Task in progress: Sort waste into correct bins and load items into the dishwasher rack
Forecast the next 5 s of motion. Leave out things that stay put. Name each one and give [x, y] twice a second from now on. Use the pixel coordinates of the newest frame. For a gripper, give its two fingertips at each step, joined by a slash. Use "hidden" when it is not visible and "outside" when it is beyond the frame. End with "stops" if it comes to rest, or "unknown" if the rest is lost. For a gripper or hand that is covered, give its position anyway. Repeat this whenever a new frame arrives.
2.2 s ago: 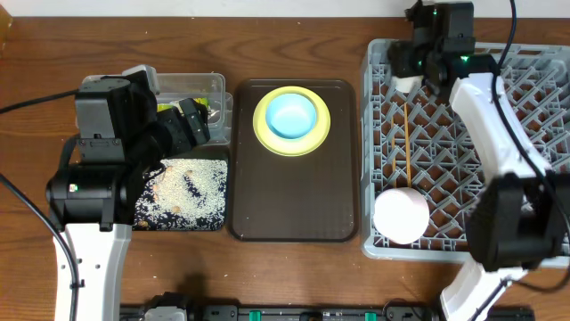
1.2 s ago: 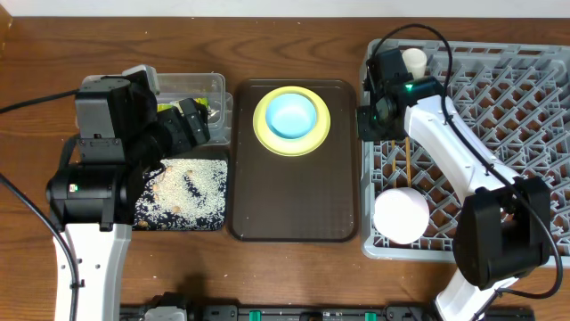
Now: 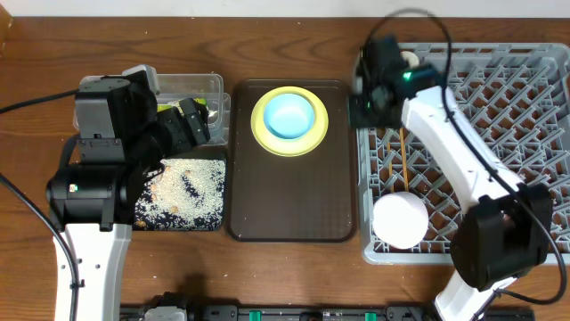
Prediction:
light blue bowl: [289, 116] [289, 116] [289, 116] [289, 116] [289, 116] [289, 116] [289, 116] hidden hidden [389, 118] [386, 125]
robot's right gripper: [350, 113]/[365, 113] [295, 106]/[311, 99] [268, 128]/[282, 115] [270, 143]/[283, 131] [268, 138]/[279, 126] [269, 141]/[279, 129] [278, 141]/[278, 141] [283, 115]/[283, 115] [347, 86]/[347, 86] [386, 116]/[386, 116] [384, 134]/[384, 134]

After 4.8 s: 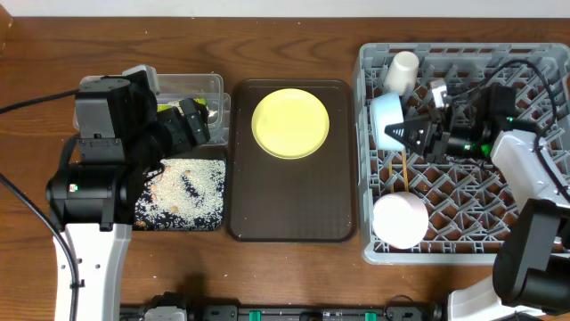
light blue bowl: [387, 121] [386, 125] [388, 120] [375, 118] [376, 121] [386, 130] [392, 138] [395, 143] stops
robot's right gripper: [386, 130]/[386, 130] [385, 133]/[385, 133] [387, 116]/[387, 116] [377, 104]/[377, 104] [373, 118]/[373, 118] [393, 127]/[393, 129] [413, 124]/[409, 130] [425, 121]/[422, 129] [428, 105]/[427, 113] [314, 117]/[329, 116] [258, 160]/[277, 140]

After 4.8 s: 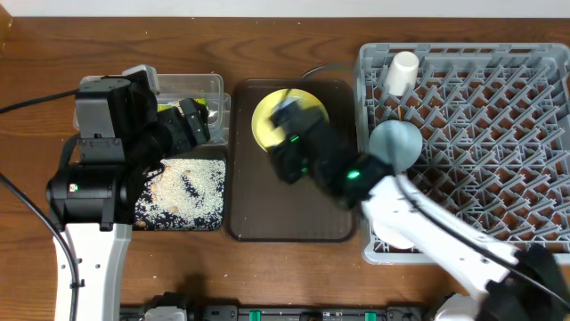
yellow plate: [290, 124] [290, 124] [289, 134] [288, 144] [288, 153] [289, 154] [289, 154] [289, 153] [295, 132] [309, 79] [344, 61]
robot's right gripper: [266, 152]/[289, 136] [261, 163]/[278, 143] [265, 172]/[281, 152] [271, 171]/[278, 162] [274, 197]/[282, 189] [262, 188]/[274, 175] [260, 184]/[271, 171] [265, 187]/[269, 182] [265, 181]/[265, 181] [282, 111]/[282, 111] [389, 39]/[389, 39]

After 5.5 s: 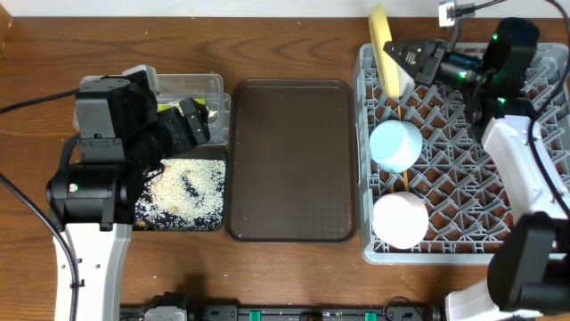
yellow plate: [385, 51] [379, 66] [382, 68] [373, 77] stops
robot's right gripper: [385, 48]/[385, 48] [379, 56]/[379, 56] [385, 50]/[385, 50] [383, 46]/[388, 57] [388, 45]/[394, 60] [436, 38]/[442, 64] [475, 91]/[523, 110] [472, 111]/[525, 122] [472, 111]/[525, 122] [478, 109]/[532, 120] [533, 131]/outside

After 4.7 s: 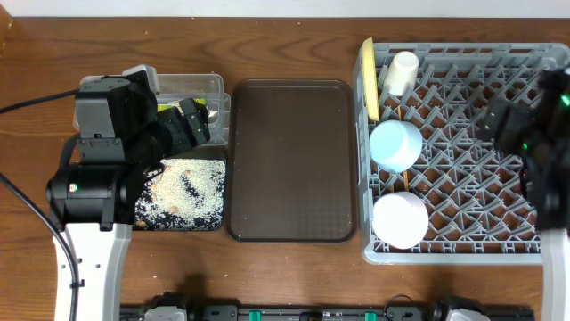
robot's left gripper: [162, 120]/[205, 108] [162, 120]/[205, 108] [162, 120]/[205, 108] [162, 120]/[205, 108] [162, 120]/[205, 109] [162, 120]/[205, 108] [162, 120]/[205, 108] [162, 120]/[205, 108] [162, 120]/[205, 108] [162, 120]/[205, 109] [169, 174]/[209, 166]
robot's right gripper: [495, 105]/[556, 119] [547, 166]/outside [468, 170]/[524, 179] [440, 173]/[485, 180] [412, 182]/[457, 182] [410, 185]/[460, 179] [414, 185]/[466, 178] stops

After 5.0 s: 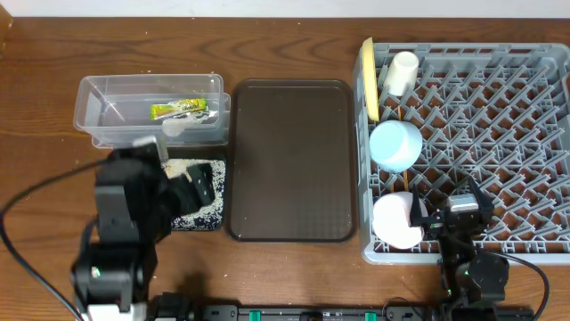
robot's left gripper: [169, 174]/[209, 166] [163, 151]/[205, 151] [172, 170]/[211, 171] [173, 179]/[211, 180] [166, 180]/[210, 184] [161, 173]/[207, 180] [168, 177]/[212, 185] [159, 184]/[200, 180] stops

